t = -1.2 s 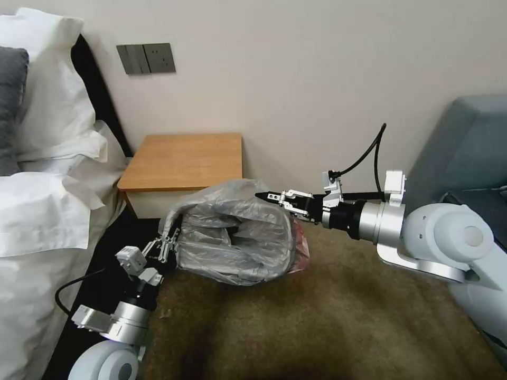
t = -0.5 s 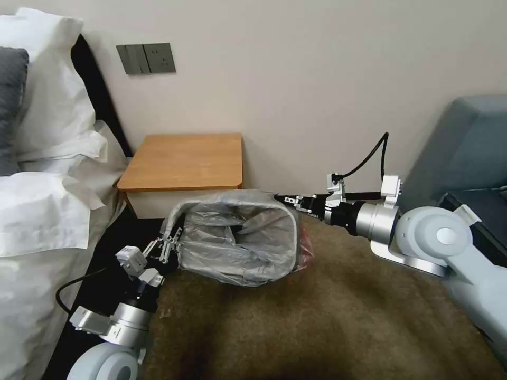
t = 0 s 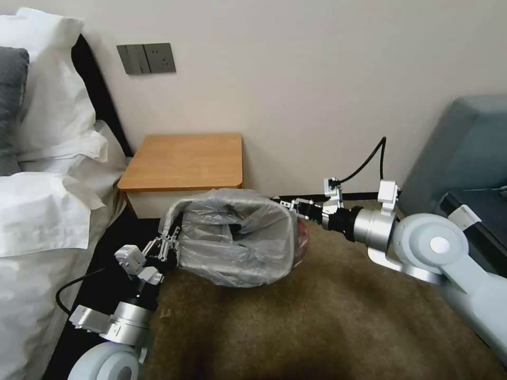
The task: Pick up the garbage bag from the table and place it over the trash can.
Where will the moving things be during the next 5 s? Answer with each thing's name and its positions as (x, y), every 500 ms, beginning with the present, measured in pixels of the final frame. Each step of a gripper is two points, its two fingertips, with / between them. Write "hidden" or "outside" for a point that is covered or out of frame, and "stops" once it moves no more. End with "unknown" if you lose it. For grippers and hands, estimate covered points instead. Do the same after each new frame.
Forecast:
translucent gray garbage bag: (234, 237) (224, 237) (216, 236) (216, 238) (217, 239) (218, 240) (220, 241) (220, 242) (219, 245) (225, 267) (234, 300)
small rectangular trash can: (231, 241) (222, 239) (216, 238) (216, 240) (217, 240) (218, 240) (220, 241) (220, 243) (218, 246) (224, 268) (233, 301)
robot's left gripper: (177, 214)/(179, 214) (170, 219)/(172, 218) (166, 220)/(169, 219) (167, 218)/(170, 217) (167, 217)/(171, 217) (169, 217)/(172, 216) (168, 214)/(172, 214) (168, 217)/(172, 217) (165, 226)/(169, 225) (166, 249)/(169, 248) (184, 286)/(187, 286)
robot's right gripper: (277, 203)/(273, 202) (303, 193)/(288, 190) (243, 197)/(222, 236) (213, 225)/(209, 238) (203, 230)/(203, 230) (208, 230)/(208, 230) (207, 230)/(207, 231) (209, 233)/(209, 233) (207, 225)/(207, 225) (293, 186)/(293, 186) (336, 222)/(313, 229)

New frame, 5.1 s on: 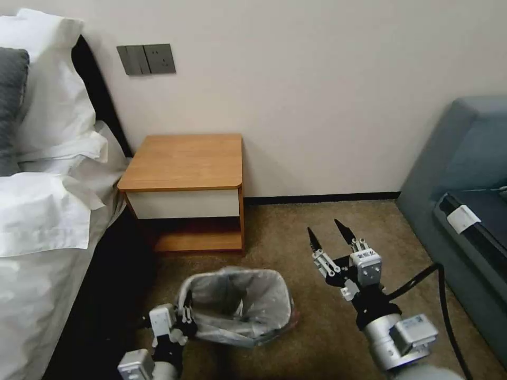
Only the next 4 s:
translucent gray garbage bag: (236, 306) (247, 308) (249, 306) (244, 307) (242, 308) stops
small rectangular trash can: (234, 308) (245, 310) (248, 309) (242, 311) stops
robot's left gripper: (188, 294)/(191, 293) (199, 291)/(202, 290) (204, 291)/(208, 291) (191, 294)/(214, 289) (180, 294)/(216, 287) (149, 253)/(192, 250) (117, 273)/(163, 269) (113, 278)/(161, 273) (113, 278)/(161, 272)
robot's right gripper: (338, 223)/(309, 232) (350, 227)/(304, 239) (353, 226)/(306, 237) (353, 225)/(307, 236) (352, 227)/(306, 237) (356, 227)/(310, 234) (396, 244)/(346, 246) (406, 254)/(356, 254) (406, 253)/(355, 254)

